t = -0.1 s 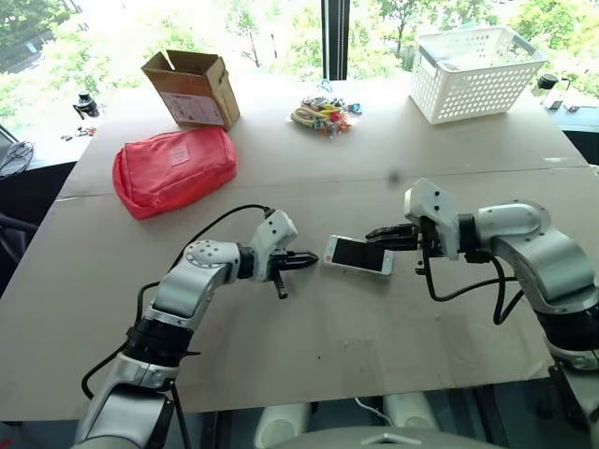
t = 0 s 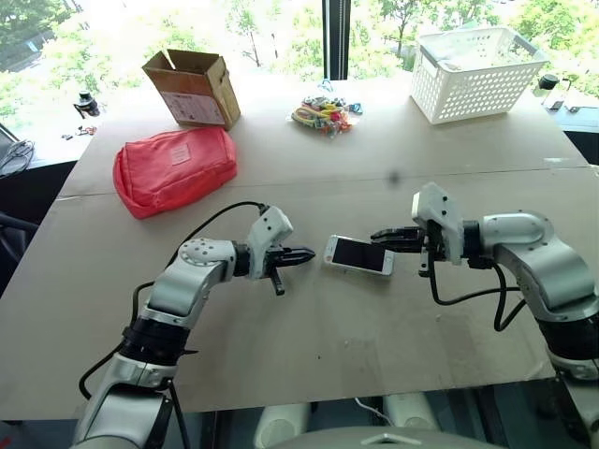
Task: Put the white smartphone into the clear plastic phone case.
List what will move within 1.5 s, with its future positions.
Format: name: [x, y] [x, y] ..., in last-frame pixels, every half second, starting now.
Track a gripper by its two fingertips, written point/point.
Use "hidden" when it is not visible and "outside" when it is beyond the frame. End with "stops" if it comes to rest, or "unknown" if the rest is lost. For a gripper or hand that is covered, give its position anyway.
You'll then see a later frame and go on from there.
left gripper: [315, 254]/[310, 251] [326, 254]/[320, 251] [336, 255]/[330, 252] [341, 255]/[336, 253]
right gripper: [371, 237]/[373, 243] [372, 247]/[374, 253] [374, 257]/[376, 262] [373, 263]/[375, 268]

